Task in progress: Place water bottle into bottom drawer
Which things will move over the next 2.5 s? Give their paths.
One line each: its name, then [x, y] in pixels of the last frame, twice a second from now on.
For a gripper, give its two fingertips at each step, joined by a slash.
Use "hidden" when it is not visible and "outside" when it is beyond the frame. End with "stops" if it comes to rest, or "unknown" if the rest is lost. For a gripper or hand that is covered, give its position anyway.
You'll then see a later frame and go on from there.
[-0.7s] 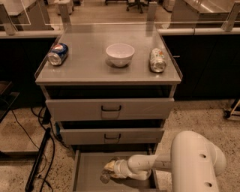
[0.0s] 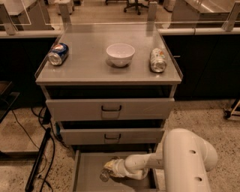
robot gripper: [104, 167]/[109, 174] [104, 167]/[109, 174] [104, 169]/[110, 176] [105, 171]/[111, 178] stops

